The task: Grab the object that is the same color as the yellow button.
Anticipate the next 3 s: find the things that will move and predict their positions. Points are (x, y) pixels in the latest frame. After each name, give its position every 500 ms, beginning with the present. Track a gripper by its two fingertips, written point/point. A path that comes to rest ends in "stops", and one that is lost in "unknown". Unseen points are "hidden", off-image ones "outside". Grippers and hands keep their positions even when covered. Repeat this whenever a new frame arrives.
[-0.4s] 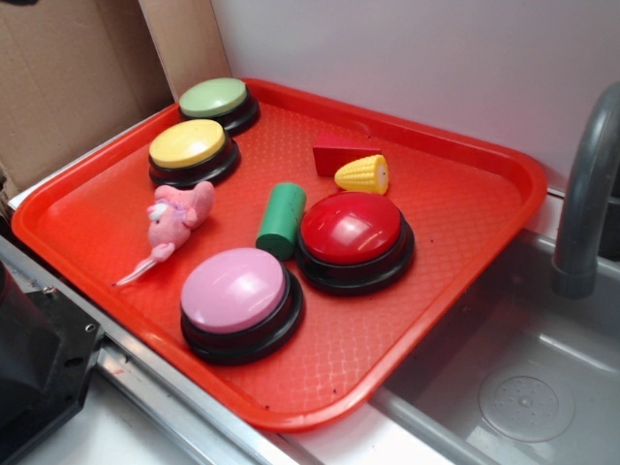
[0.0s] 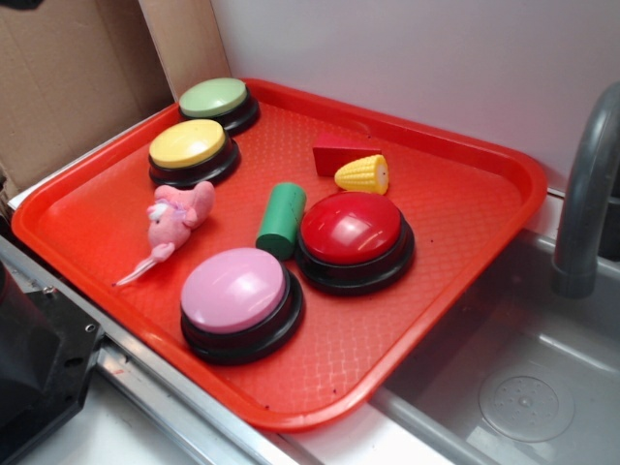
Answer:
robot's right gripper: outside/(36, 10) (67, 17)/(133, 22) (224, 96)/(305, 85) (304, 145)/(381, 134) (336, 181)/(407, 170) (349, 186)/(417, 177) (344, 187)/(407, 180)

